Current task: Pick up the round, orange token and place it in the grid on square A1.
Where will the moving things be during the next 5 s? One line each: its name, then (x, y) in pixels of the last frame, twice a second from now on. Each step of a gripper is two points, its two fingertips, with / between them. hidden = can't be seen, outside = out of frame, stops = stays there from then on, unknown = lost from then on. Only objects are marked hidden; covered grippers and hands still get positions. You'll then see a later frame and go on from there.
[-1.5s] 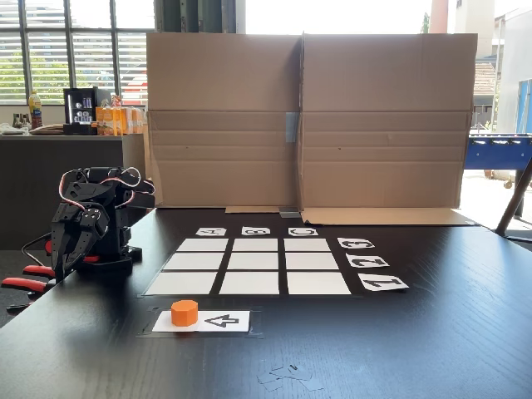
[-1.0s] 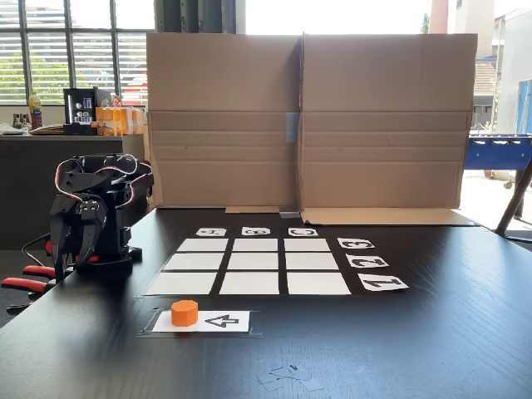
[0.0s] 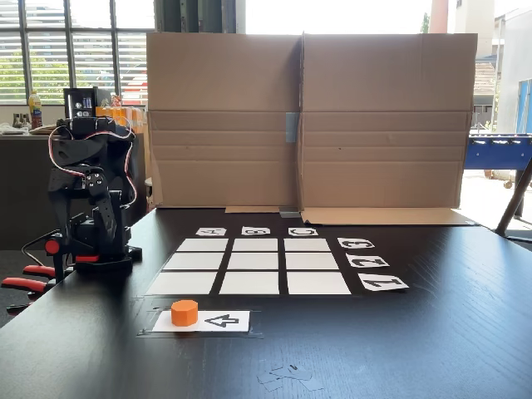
orange token: (185, 313) (185, 313) (185, 313) (185, 313) (185, 313) (185, 313) (185, 313) (185, 313) (185, 313) (178, 313) (176, 298)
black robot gripper: (66, 242)/(109, 242) (89, 257)/(131, 254) (112, 272)/(153, 267) (144, 286)/(184, 279) (162, 297)/(201, 289) (165, 303)/(203, 295) (164, 309)/(203, 301) (164, 314)/(202, 306) (164, 319)/(201, 312) (162, 321)/(193, 316) (161, 306)/(192, 300)

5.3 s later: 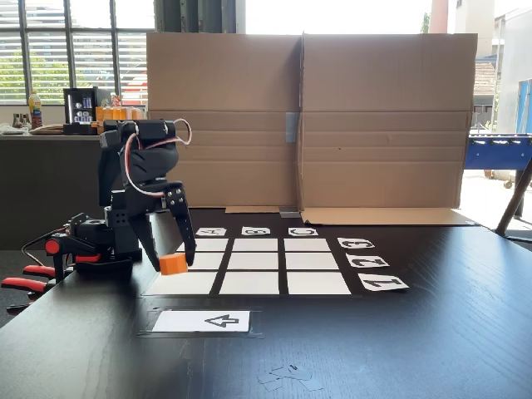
orange token: (173, 263) (160, 208) (167, 218) (163, 239) (165, 260) (168, 272) (176, 277) (181, 276) stops
black robot gripper: (158, 271)/(190, 266) (146, 214)/(178, 209) (154, 224)/(181, 219) (151, 244)/(175, 239) (154, 266)/(177, 261) (157, 278)/(181, 271) (165, 283)/(188, 276) (171, 283)/(193, 275) (171, 282)/(195, 273) (170, 281)/(197, 271) (163, 267)/(195, 257)

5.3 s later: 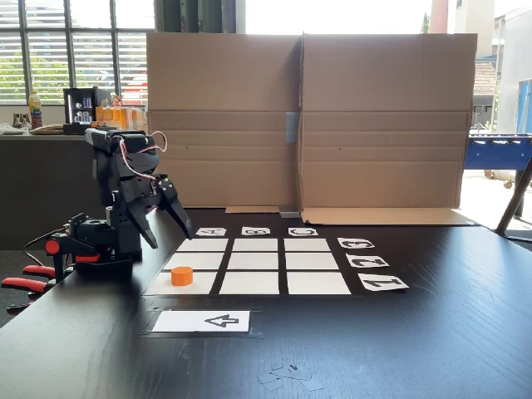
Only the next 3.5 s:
black robot gripper: (155, 248)/(190, 239) (156, 169)/(160, 170) (67, 136)/(72, 138) (53, 173)/(72, 171) (59, 232)/(67, 229) (59, 262)/(63, 256) (54, 267)/(58, 263) (52, 268)/(56, 265)

